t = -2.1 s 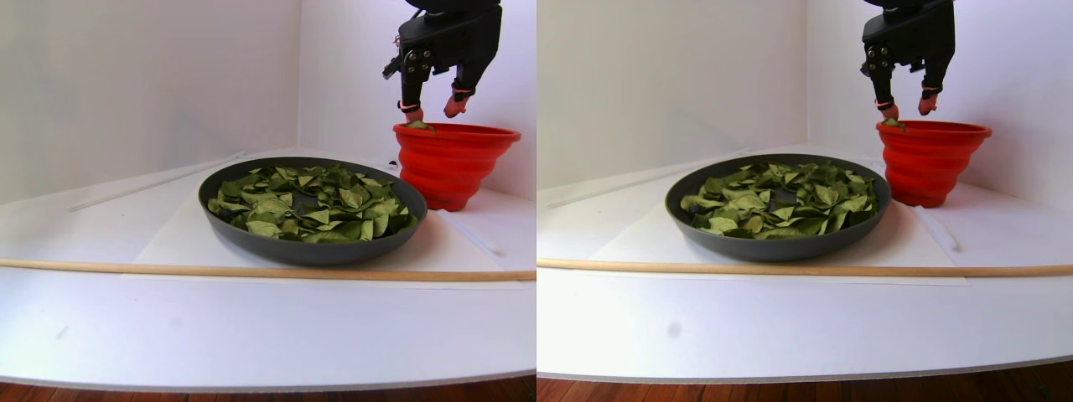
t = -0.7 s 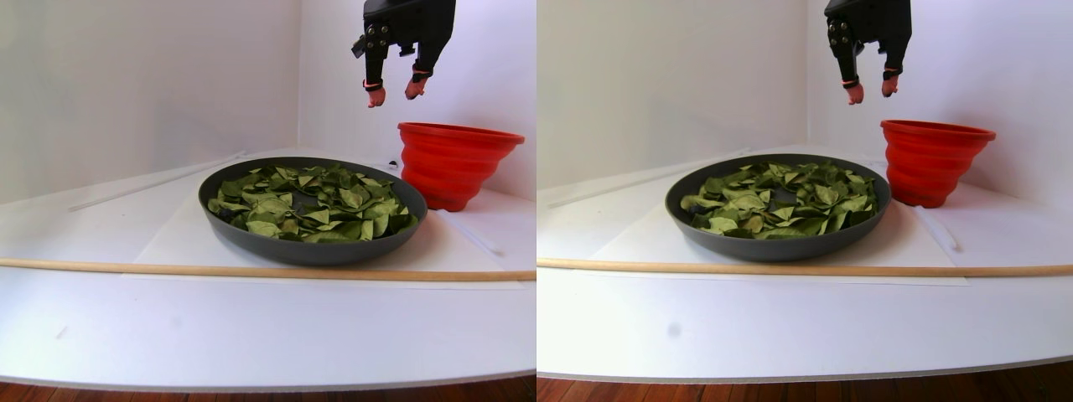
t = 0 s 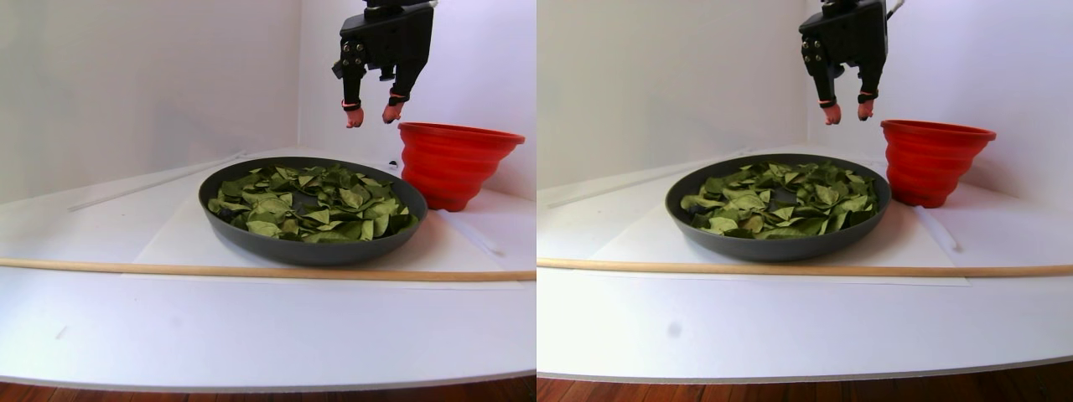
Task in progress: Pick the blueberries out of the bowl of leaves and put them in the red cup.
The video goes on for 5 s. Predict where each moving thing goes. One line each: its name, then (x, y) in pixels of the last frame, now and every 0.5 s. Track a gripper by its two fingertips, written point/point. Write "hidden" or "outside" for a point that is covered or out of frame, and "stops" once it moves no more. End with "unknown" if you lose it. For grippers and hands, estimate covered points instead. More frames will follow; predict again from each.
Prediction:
black gripper with pink fingertips: (354, 126)/(387, 122) (353, 130)/(386, 126) (352, 134)/(386, 131) (354, 154)/(386, 152) (354, 178)/(386, 178) (354, 184)/(387, 184) stops

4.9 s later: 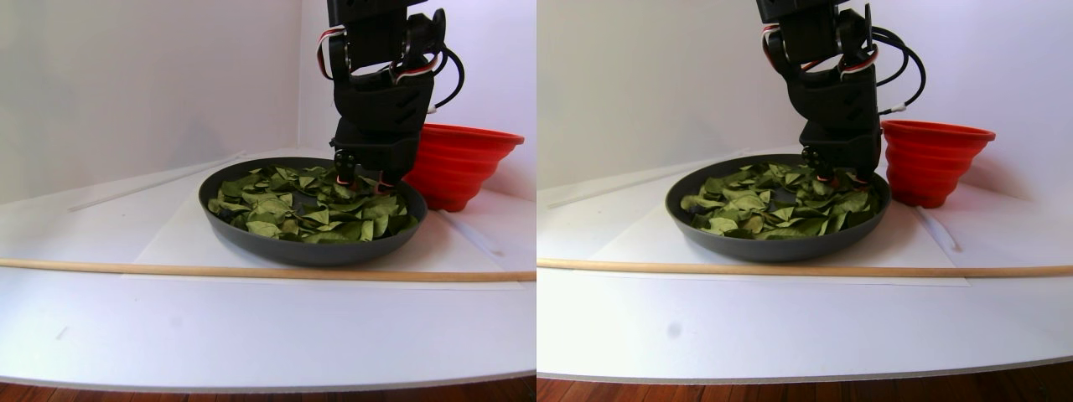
dark green leaf: (364, 189) (364, 190) (364, 191) (362, 190) (360, 189) (358, 189) (356, 186) (353, 183) (351, 173) (352, 155) (361, 138)
black gripper with pink fingertips: (347, 189)/(381, 189) (348, 190)/(380, 190) (348, 191)/(379, 191) (348, 191)/(377, 191) (347, 191)/(373, 191) (346, 190)/(370, 191) (343, 188)/(368, 189) (340, 186)/(365, 187) (339, 176)/(362, 176) (341, 159)/(363, 155) (349, 146)/(373, 140)

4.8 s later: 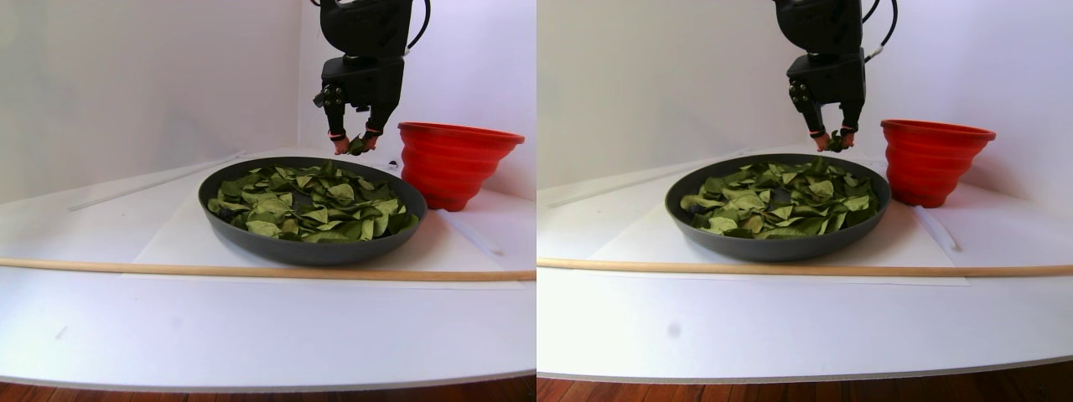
dark green leaf: (355, 146) (371, 127) (382, 111) (407, 106) hidden hidden hidden hidden hidden hidden hidden
black gripper with pink fingertips: (344, 152)/(367, 147) (357, 136)/(382, 129) (369, 119)/(394, 112) (391, 116)/(419, 107) (403, 111)/(437, 101) (409, 107)/(447, 96) (389, 106)/(426, 96) (369, 105)/(404, 96) (343, 100)/(377, 94) (315, 100)/(349, 95) (296, 103)/(330, 99)

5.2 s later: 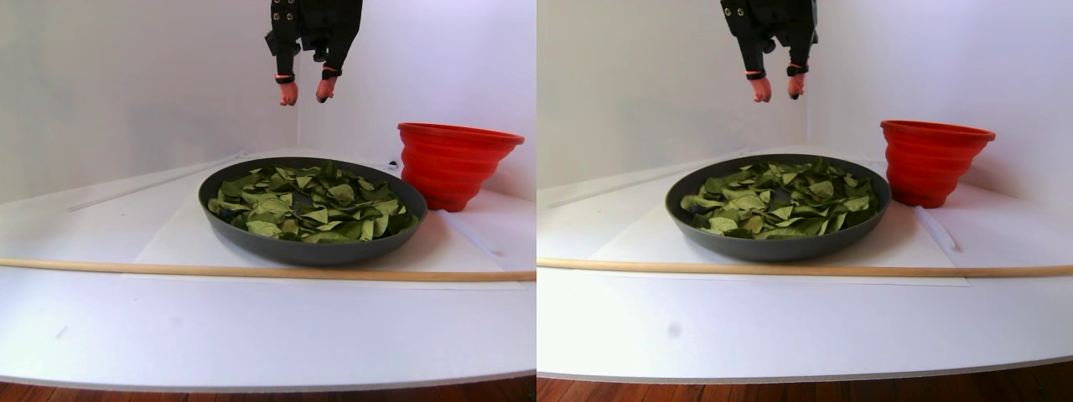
black gripper with pink fingertips: (288, 104)/(322, 100) (270, 107)/(303, 104) (250, 112)/(287, 111) (231, 126)/(270, 126) (227, 131)/(266, 131) (218, 144)/(255, 144) (213, 166)/(252, 168) (213, 184)/(250, 186) (215, 196)/(250, 198) (215, 203)/(249, 205) (216, 207)/(247, 212)

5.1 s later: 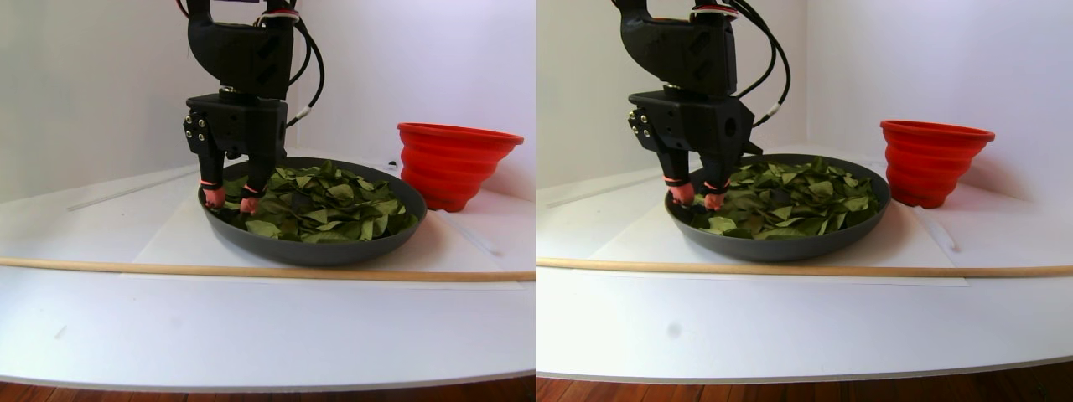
dark round blueberry: (230, 214) (230, 214) (230, 214) (230, 214) (230, 214) (230, 214) (240, 213) (248, 204) (269, 194) (290, 183) (310, 173)
black gripper with pink fingertips: (216, 208)/(246, 213) (216, 209)/(245, 216) (218, 209)/(243, 216) (219, 209)/(242, 216) (220, 209)/(240, 216) (220, 209)/(240, 216) (228, 211)/(250, 214) (238, 201)/(260, 206) (258, 192)/(281, 194) (278, 182)/(301, 183) (298, 173)/(322, 171)

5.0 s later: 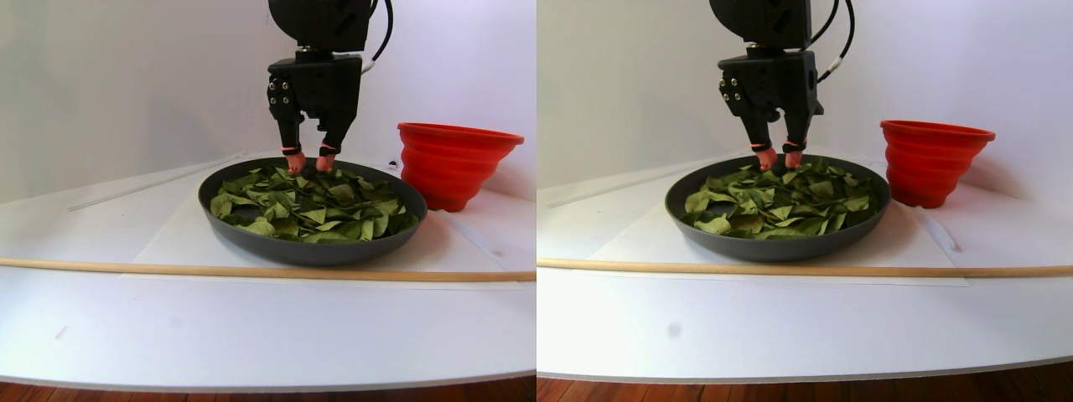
dark round blueberry: (310, 173) (332, 152) (355, 151) (376, 117) (398, 103) (420, 88) (434, 96) (441, 104) hidden hidden hidden
black gripper with pink fingertips: (298, 173)/(322, 171) (320, 152)/(344, 151) (344, 151)/(367, 147) (364, 119)/(387, 112) (385, 105)/(409, 97) (406, 92)/(430, 82) (419, 99)/(444, 89) (421, 109)/(452, 98) (414, 111)/(453, 99) (404, 106)/(442, 95) (384, 97)/(419, 89)

